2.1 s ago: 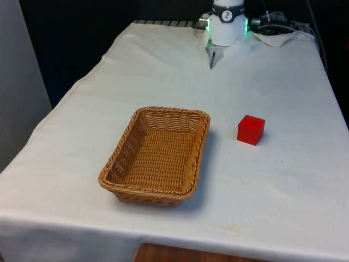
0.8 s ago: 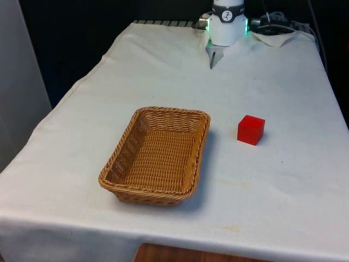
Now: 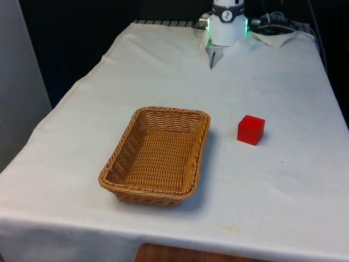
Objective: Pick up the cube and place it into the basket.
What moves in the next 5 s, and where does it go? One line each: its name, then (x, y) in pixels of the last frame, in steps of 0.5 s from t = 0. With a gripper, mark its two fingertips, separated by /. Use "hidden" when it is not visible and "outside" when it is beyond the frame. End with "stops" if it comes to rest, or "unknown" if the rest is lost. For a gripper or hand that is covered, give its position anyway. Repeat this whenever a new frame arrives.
black two-finger gripper: (236, 1)/(282, 4) (237, 10)/(282, 14) (240, 15)/(285, 20) (244, 21)/(289, 26) (247, 28)/(292, 35) (246, 35)/(291, 42) (246, 53)/(290, 60) (245, 70)/(287, 77) (244, 84)/(285, 92) (243, 97)/(283, 105) (241, 103)/(280, 111)

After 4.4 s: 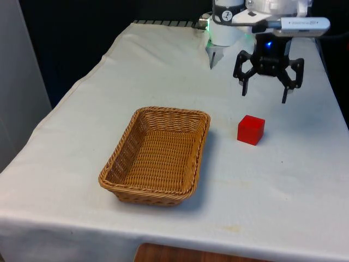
red cube: (251, 130) (251, 130) (251, 130) (251, 130) (251, 130) (251, 130) (247, 129) (245, 128) (245, 118) (245, 107) (246, 91)
black two-finger gripper: (244, 96)/(284, 103) (241, 102)/(280, 110) (239, 108)/(277, 117) (236, 114)/(272, 124) (232, 118)/(268, 128) (226, 126)/(262, 136) (230, 130)/(256, 138) (232, 130)/(254, 138) (232, 121)/(255, 128) (232, 110)/(256, 117) (232, 94)/(256, 100)

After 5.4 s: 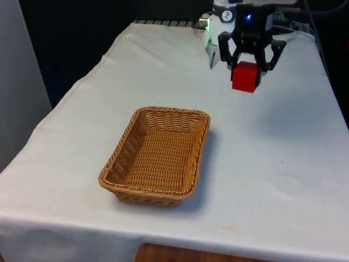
red cube: (246, 77) (246, 57) (246, 50) (246, 51) (247, 52) (239, 60) (227, 63) (211, 70) (194, 78) (177, 87) (165, 98)
black two-finger gripper: (232, 80)/(257, 86) (231, 61)/(258, 66) (232, 55)/(259, 58) (232, 57)/(260, 59) (233, 59)/(261, 59) (225, 67)/(253, 66) (213, 71)/(240, 69) (197, 77)/(224, 77) (180, 85)/(207, 86) (164, 93)/(190, 95) (151, 105)/(178, 107)

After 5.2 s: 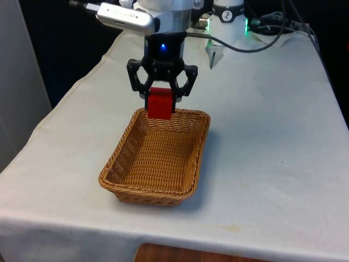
red cube: (160, 103) (161, 109) (164, 123) (163, 133) (163, 142) (162, 147) (161, 151) stops
black two-finger gripper: (146, 110)/(173, 112) (147, 116)/(174, 118) (150, 129)/(177, 132) (150, 140)/(177, 142) (150, 150)/(176, 150) (145, 151)/(178, 151) (139, 144)/(183, 145) (137, 133)/(181, 134) (140, 120)/(185, 120) (147, 106)/(192, 105) (159, 98)/(203, 95)

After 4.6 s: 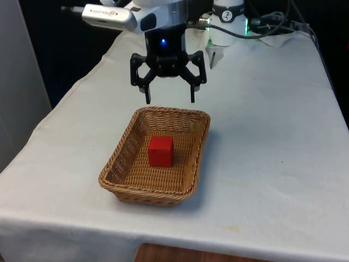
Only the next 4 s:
black two-finger gripper: (148, 104)/(193, 102) (162, 96)/(205, 93) (175, 88)/(217, 83) (188, 80)/(228, 73) (196, 73)/(235, 65) (194, 67)/(233, 61) (189, 63)/(228, 60) (185, 59)/(223, 58) (183, 56)/(220, 57)

